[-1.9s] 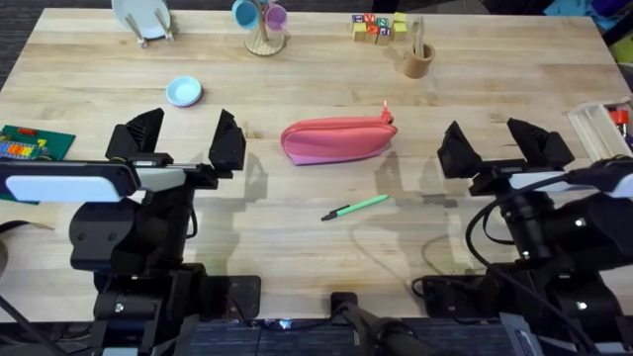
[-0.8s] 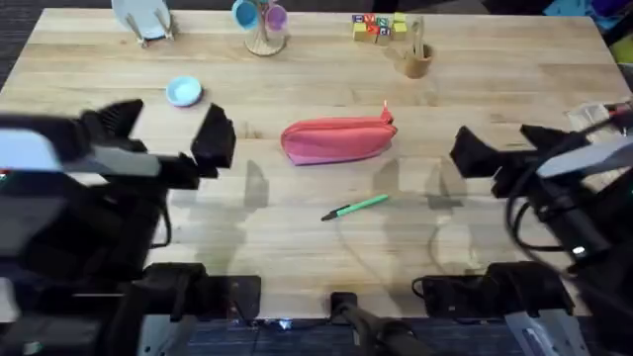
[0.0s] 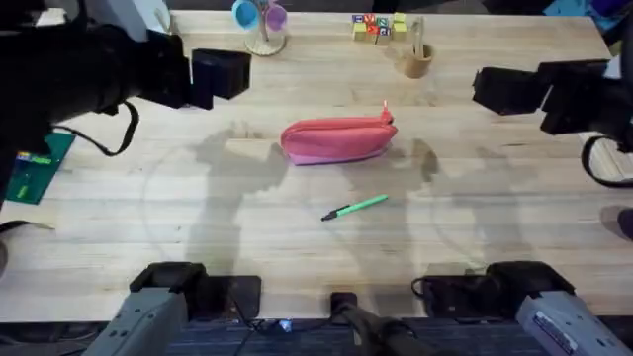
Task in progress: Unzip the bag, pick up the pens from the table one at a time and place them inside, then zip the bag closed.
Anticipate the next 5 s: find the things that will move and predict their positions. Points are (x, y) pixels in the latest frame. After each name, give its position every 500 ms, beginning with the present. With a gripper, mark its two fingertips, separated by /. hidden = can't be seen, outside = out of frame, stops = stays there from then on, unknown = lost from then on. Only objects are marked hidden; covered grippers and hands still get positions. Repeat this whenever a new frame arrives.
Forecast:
robot's left gripper: (170, 40)/(235, 56) (224, 96)/(261, 143) (241, 94)/(259, 157) (249, 100)/(263, 158) (271, 101)/(281, 145) (288, 114)/(296, 150) (297, 126)/(298, 135) stops
robot's right gripper: (484, 74)/(546, 71) (482, 74)/(544, 71) (481, 74)/(543, 71) (480, 75)/(541, 71) (480, 75)/(541, 71) (480, 75)/(541, 71) (480, 75)/(541, 71) (477, 67)/(536, 65) (437, 52)/(486, 56) (415, 72)/(458, 80) (414, 71)/(457, 80)

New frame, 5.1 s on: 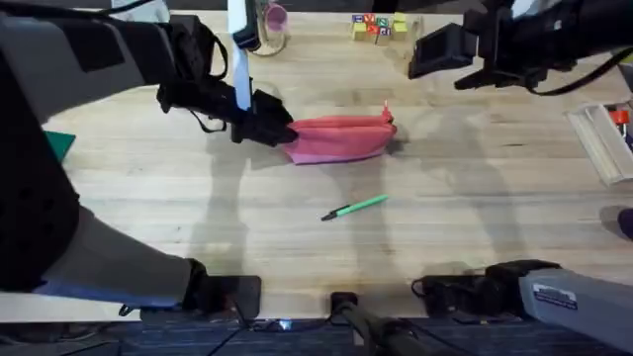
robot's right gripper: (413, 71)/(456, 80) (398, 77)/(439, 85) (375, 95)/(414, 100) (369, 102)/(406, 109) (364, 101)/(400, 107) (364, 101)/(399, 107) (364, 104)/(390, 108) (377, 108)/(379, 108) (378, 108)/(378, 108) (373, 108)/(373, 108) (368, 78)/(368, 78)

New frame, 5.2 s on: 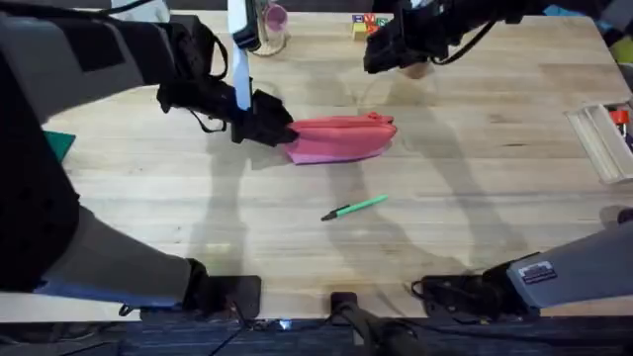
robot's right gripper: (368, 65)/(368, 65) (359, 77)/(398, 77) (360, 81)/(400, 82) (361, 85)/(401, 86) (358, 94)/(396, 95) (350, 109)/(387, 109) (360, 112)/(377, 112) (372, 119)/(373, 119) (371, 115)/(372, 115) (366, 107)/(366, 107) (341, 110)/(341, 110)

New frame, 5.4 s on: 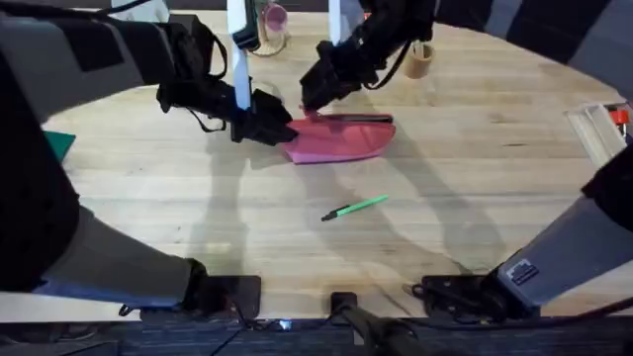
robot's left gripper: (298, 130)/(298, 130) (298, 130)/(298, 130) (298, 130)/(298, 130) (298, 130)/(298, 130) (298, 130)/(298, 131) (295, 113)/(302, 148) (280, 84)/(290, 124) (252, 74)/(266, 123) stops
robot's right gripper: (309, 104)/(309, 104) (288, 103)/(288, 103) (294, 87)/(294, 87) (330, 49)/(365, 44) (357, 40)/(406, 23) (358, 40)/(407, 22) (363, 55)/(412, 38) (374, 49)/(425, 27) (374, 34)/outside (374, 20)/outside (365, 19)/(365, 19)

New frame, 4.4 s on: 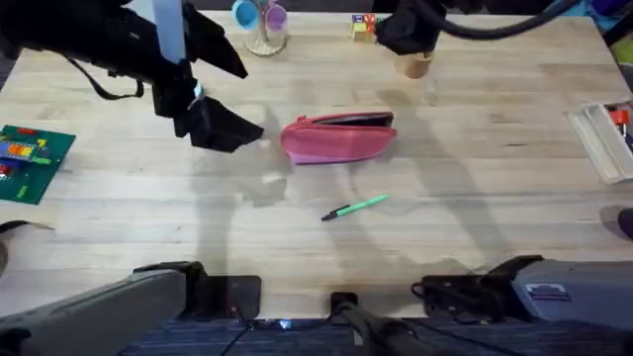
robot's right gripper: (376, 22)/outside (366, 7)/(366, 3) (364, 71)/(364, 70) (350, 100)/(350, 100) (342, 119)/(342, 119) (336, 125)/(336, 125) (335, 136)/(333, 127) (341, 152)/(333, 118) (355, 138)/(346, 95) (373, 138)/(362, 89) (395, 170)/(383, 112)

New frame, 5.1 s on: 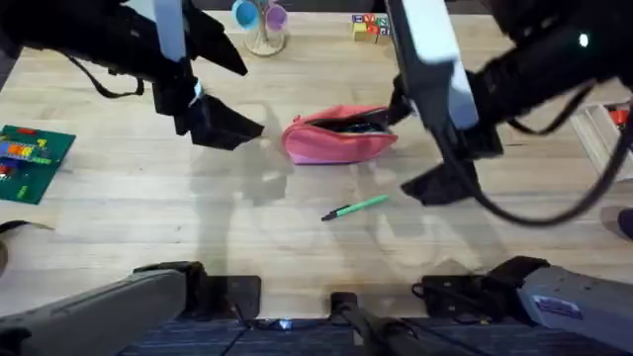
robot's right gripper: (399, 181)/(386, 123) (391, 222)/(368, 171) (381, 221)/(359, 177) (372, 224)/(349, 185) (364, 225)/(346, 187) (356, 214)/(349, 193) (353, 204)/(353, 203) (354, 204)/(354, 204) (369, 217)/(369, 217) (378, 183)/(378, 183) (366, 95)/(366, 95)

